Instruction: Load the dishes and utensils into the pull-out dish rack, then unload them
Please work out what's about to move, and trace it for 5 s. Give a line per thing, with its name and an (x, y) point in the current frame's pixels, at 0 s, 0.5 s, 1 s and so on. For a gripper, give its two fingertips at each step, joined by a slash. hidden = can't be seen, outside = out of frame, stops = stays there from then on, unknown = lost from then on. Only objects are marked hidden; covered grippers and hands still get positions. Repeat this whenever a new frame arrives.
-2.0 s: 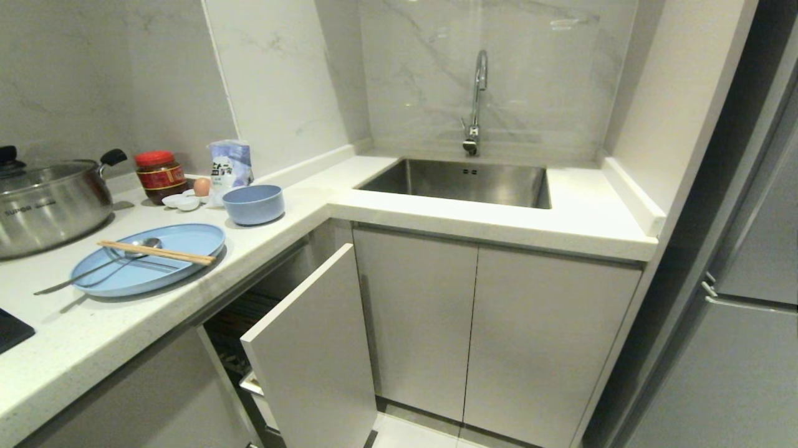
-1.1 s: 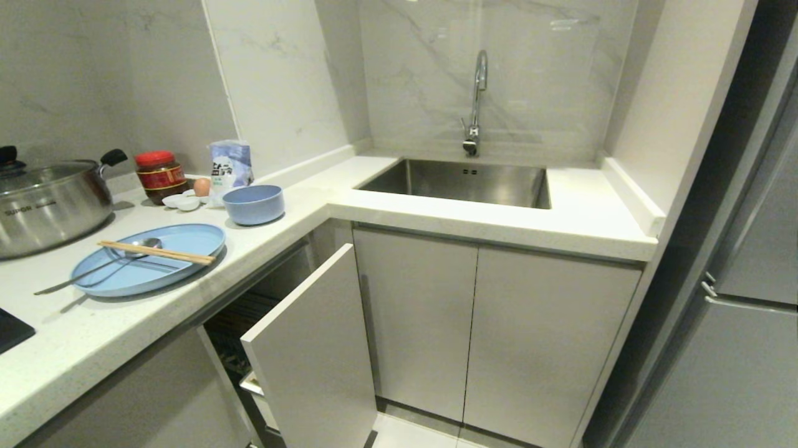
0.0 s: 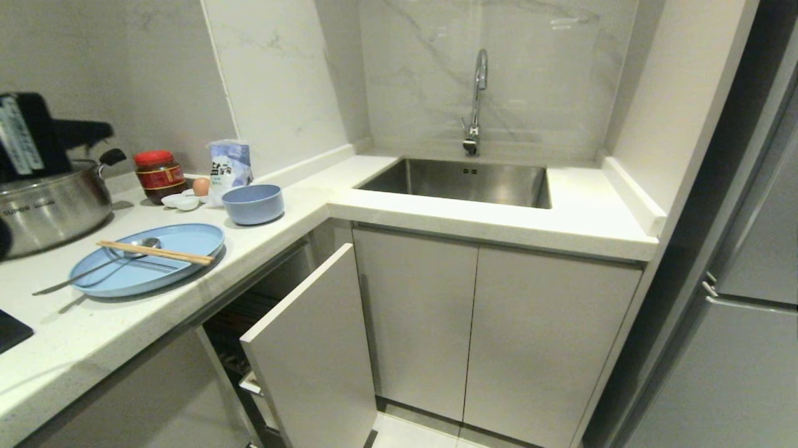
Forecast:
pull-out dish rack drawer: (294, 363) (294, 363) (294, 363) (294, 363) (294, 363) (302, 365) (317, 369) (335, 373) (354, 378) (367, 381) (370, 382)
robot's left gripper: (111, 135)/(112, 135) (231, 230)/(233, 230) (259, 279)/(260, 279) (266, 294)/(267, 294) (269, 305)/(270, 305) (281, 311)/(282, 311) (306, 318)/(307, 318) (344, 336)/(345, 336) (385, 356)/(386, 356) (410, 371)/(411, 371) (423, 384)/(424, 384)

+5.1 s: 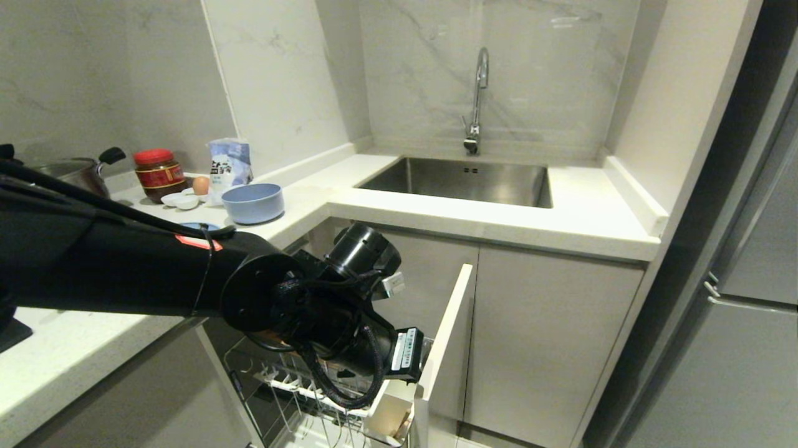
pull-out dish rack drawer: (370, 382) (369, 382) (369, 382) (369, 382) (369, 382) (369, 382) (369, 382) (369, 382) (368, 381) (363, 371) (355, 362)
wooden chopstick: hidden hidden (155, 254) (155, 254) (155, 254) (155, 254) (155, 254) (155, 254) (151, 253) (124, 248) (74, 246)
wooden chopstick: hidden hidden (157, 251) (157, 251) (157, 251) (157, 251) (157, 251) (157, 251) (154, 250) (128, 244) (78, 242)
robot's left gripper: (423, 384)/(424, 384) (385, 345)/(386, 345) (323, 264)/(324, 264) (126, 172)/(127, 172) outside outside outside outside stops

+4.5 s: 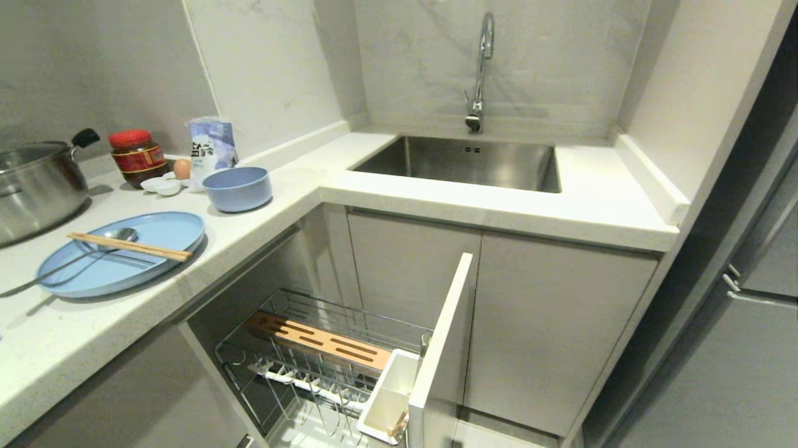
pull-out dish rack drawer: (364, 372) (356, 363) (348, 353) (339, 346) stops
wooden chopstick: (127, 248) (78, 247) (28, 245) (5, 257) stops
wooden chopstick: (131, 244) (81, 242) (32, 241) (7, 249) stops
robot's left gripper: outside outside outside outside outside outside outside outside outside outside/(2, 209) outside/(34, 211)

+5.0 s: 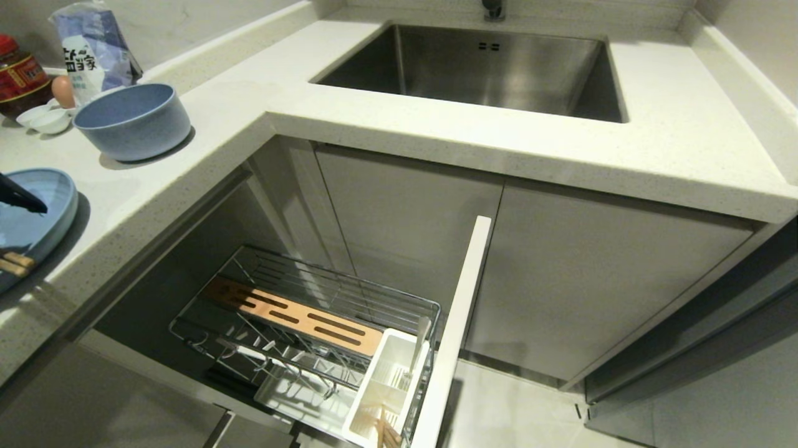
wooden chopstick: (2, 260) (2, 260) (2, 260) hidden hidden hidden hidden (90, 301) (115, 345) (163, 395) (229, 437)
robot's left gripper: outside/(34, 211) outside/(43, 220) outside/(20, 240) outside outside outside outside outside (12, 436)/(13, 442) outside outside

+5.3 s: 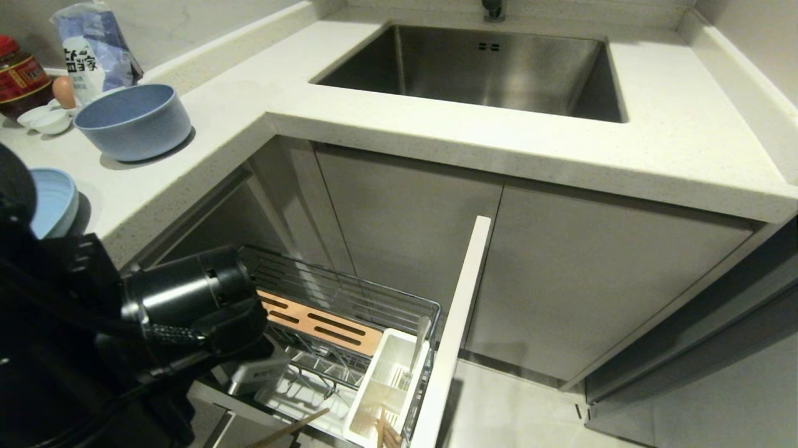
wooden chopstick: (273, 437) (323, 438) (344, 439) (349, 429) (354, 426) hidden hidden hidden (358, 419) stops
robot's left gripper: outside outside outside outside outside outside outside outside (318, 432)/outside (290, 405)/outside (266, 362)/(268, 364)

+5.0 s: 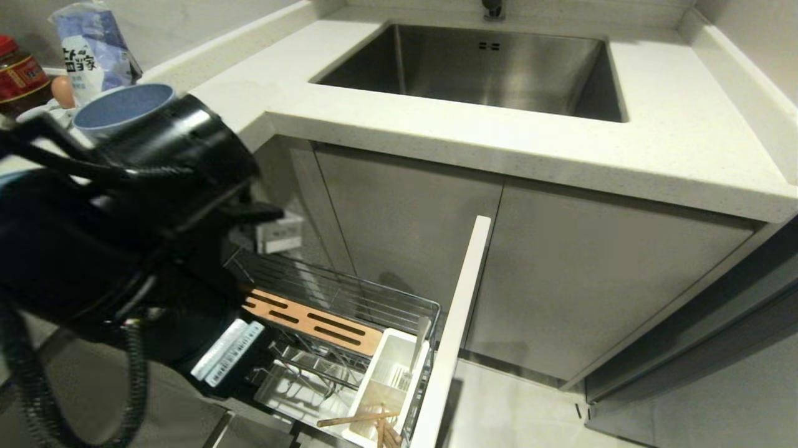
robot's left gripper: (266, 362)/(268, 364) (149, 195)/(150, 195) outside outside outside outside outside/(16, 238) outside outside outside outside

